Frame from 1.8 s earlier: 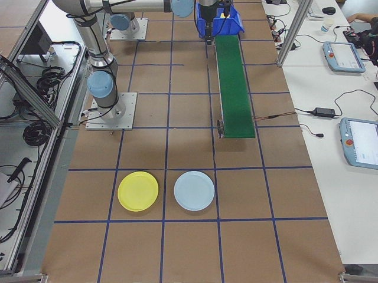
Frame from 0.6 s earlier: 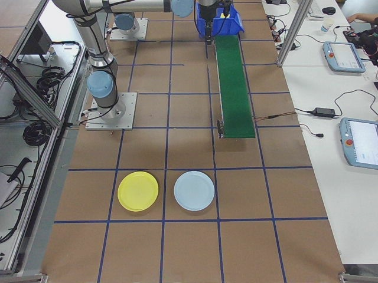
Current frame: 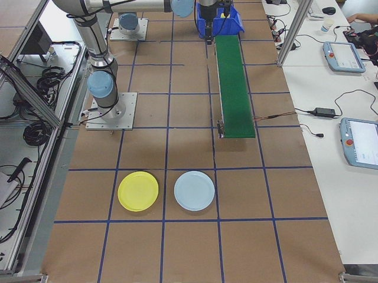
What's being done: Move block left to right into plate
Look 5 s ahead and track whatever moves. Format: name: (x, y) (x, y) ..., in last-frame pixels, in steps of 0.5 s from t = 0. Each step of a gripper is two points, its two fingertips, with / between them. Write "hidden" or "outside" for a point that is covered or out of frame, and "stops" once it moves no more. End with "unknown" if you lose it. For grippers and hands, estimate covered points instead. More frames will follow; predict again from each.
robot's left gripper: outside outside/(211, 4) (214, 3)/(212, 10) (216, 6)/(213, 13) (214, 14)/(211, 20) (210, 21)/(209, 23) (216, 5)/(215, 8) outside (225, 21)/(224, 24) (227, 29)/(224, 37) (229, 22)/(227, 31)

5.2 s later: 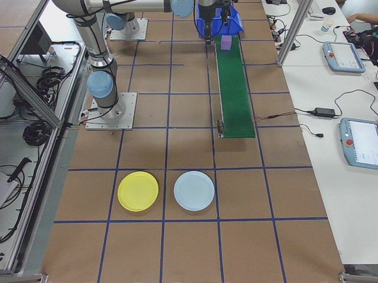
purple block: (226, 42) (227, 46) (227, 49) (227, 53) (227, 55) hidden hidden hidden hidden hidden (231, 79)
yellow block: hidden (224, 16) hidden hidden hidden hidden hidden (226, 9) (225, 25) (226, 32) (227, 37)
robot's left gripper: (231, 16)/(228, 25) outside/(231, 5) (230, 1)/(226, 10) (229, 10)/(225, 18) (229, 16)/(226, 21) (229, 16)/(227, 20) outside/(229, 2) (229, 8)/(226, 12) (228, 26)/(225, 29) (231, 27)/(226, 34) (231, 19)/(225, 26)
robot's right gripper: (210, 32)/(209, 44) (211, 33)/(210, 45) (213, 38)/(214, 50) (218, 47)/(218, 60) (221, 58)/(218, 71) (225, 74)/(218, 90) (225, 82)/(217, 99) (229, 84)/(226, 102) (234, 87)/(233, 106) (229, 90)/(230, 108) (221, 92)/(221, 109)

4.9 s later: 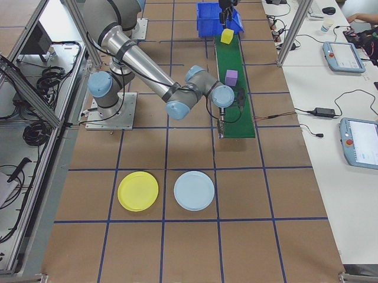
purple block: (231, 78) (232, 82) (233, 85) (233, 89) (233, 94) (233, 99) (234, 103) (230, 115) (219, 146) (207, 177) (203, 184)
yellow block: (227, 36) (227, 39) (228, 42) (228, 45) (229, 49) (229, 52) (230, 56) (230, 59) (231, 63) (231, 66) (232, 70)
robot's left gripper: (232, 22)/(226, 29) (218, 3)/(214, 11) outside outside/(197, 1) outside/(192, 4) outside/(191, 4) outside/(192, 3) outside/(193, 0) outside outside outside
robot's right gripper: (222, 91)/(222, 109) (224, 97)/(224, 114) (240, 102)/(239, 120) (241, 99)/(240, 116) (241, 86)/(239, 102) (238, 88)/(235, 102) (234, 100)/(233, 107) (236, 108)/(236, 115) (227, 137)/(228, 144) (205, 169)/(207, 180) (198, 177)/(202, 196)

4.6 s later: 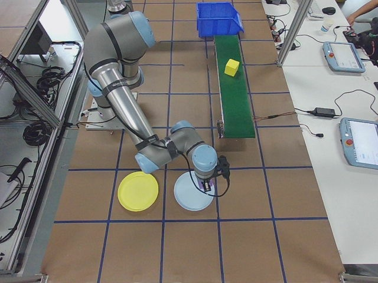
yellow block: (232, 67) (232, 71) (233, 75) (233, 79) (234, 84) (235, 88) (236, 92) (237, 96) (222, 115) (203, 138) (183, 158)
robot's right gripper: (203, 173)/(206, 187) (197, 177)/(200, 196) (201, 172)/(204, 191) (220, 143)/(226, 161) (230, 109)/(234, 125) (234, 87)/(233, 103) (239, 79)/(234, 94) (241, 89)/(236, 100) (240, 95)/(237, 100) (227, 119)/(226, 125) (172, 160)/(171, 168)

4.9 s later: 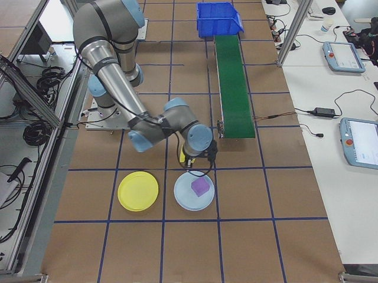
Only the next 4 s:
yellow block: (187, 156) (168, 166) (149, 176) (133, 183) stops
robot's right gripper: (185, 153)/(184, 161) (139, 171)/(137, 189) (135, 175)/(133, 196) (159, 168)/(160, 189) (188, 115)/(193, 133) (189, 65)/(189, 81) (189, 38)/(187, 50) (197, 32)/(196, 44) (199, 31)/(197, 43)

